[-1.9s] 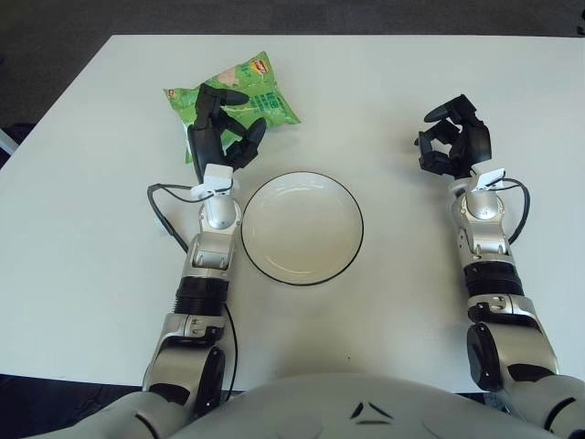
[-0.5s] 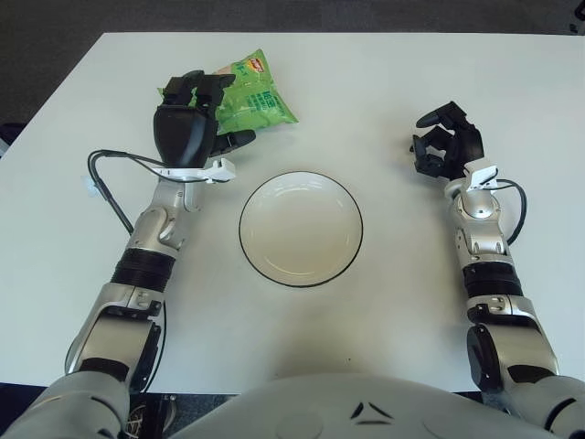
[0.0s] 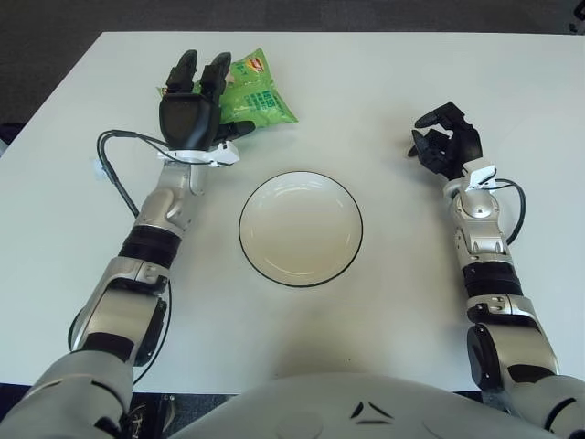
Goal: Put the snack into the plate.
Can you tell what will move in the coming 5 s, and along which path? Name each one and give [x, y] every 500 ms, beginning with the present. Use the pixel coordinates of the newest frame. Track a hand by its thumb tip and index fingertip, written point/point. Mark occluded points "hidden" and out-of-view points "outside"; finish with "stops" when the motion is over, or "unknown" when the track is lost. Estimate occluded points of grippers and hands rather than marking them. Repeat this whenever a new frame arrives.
green chip bag: [228, 103] [228, 103] [226, 100] [223, 101] [223, 102] [217, 102] [218, 102] [229, 100] [243, 93] [257, 87] [279, 107]
left robot hand: [254, 126]/[227, 54] [255, 129]/[229, 49] [257, 127]/[233, 52] [254, 132]/[235, 64] [253, 131]/[233, 68] [250, 130]/[226, 76] [247, 131]/[227, 80] [250, 133]/[235, 82] [258, 130]/[244, 70] [265, 127]/[252, 58] [273, 150]/[277, 77]

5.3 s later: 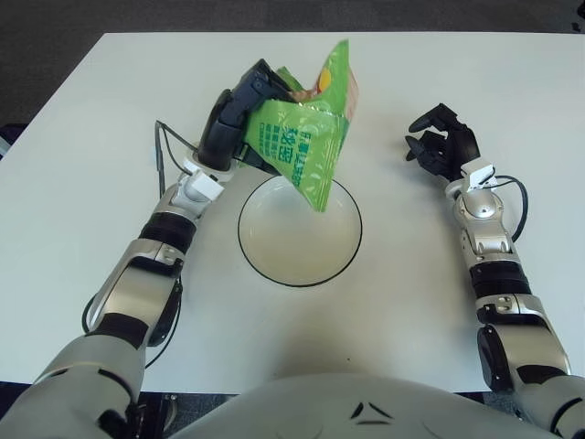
green chip bag: [295, 130] [317, 176] [309, 188] [306, 198] [309, 204] [308, 206] stops
left robot hand: [279, 173]/[297, 101] [282, 205]/[325, 153] [279, 214]/[325, 160] [268, 215]/[329, 169] [250, 203]/[333, 153] [224, 188]/[316, 121] [197, 172]/[300, 88] [166, 128]/[268, 70] [150, 116]/[256, 95] [164, 110]/[240, 95] [184, 103]/[223, 91]

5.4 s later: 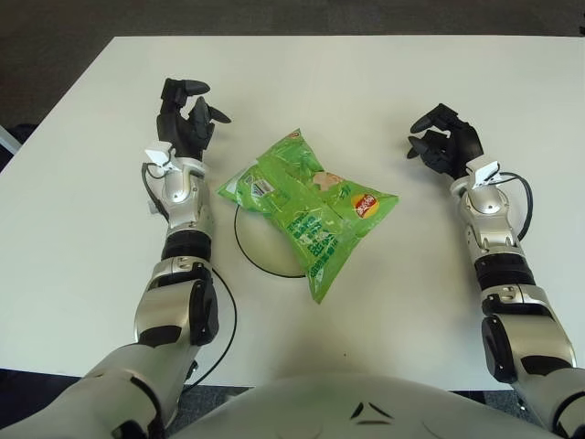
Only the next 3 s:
left robot hand: [200, 98]/[209, 88] [220, 102]/[229, 95] [228, 108]/[235, 102] [230, 112]/[239, 108] [232, 122]/[240, 114] [235, 130]/[239, 119] [233, 130]/[236, 119]
right robot hand: [409, 137]/[410, 131] [411, 138]/[413, 131] [412, 137]/[414, 131] [425, 134]/[426, 128] [427, 134]/[427, 127] [436, 135]/[432, 129] [449, 131]/[442, 125]

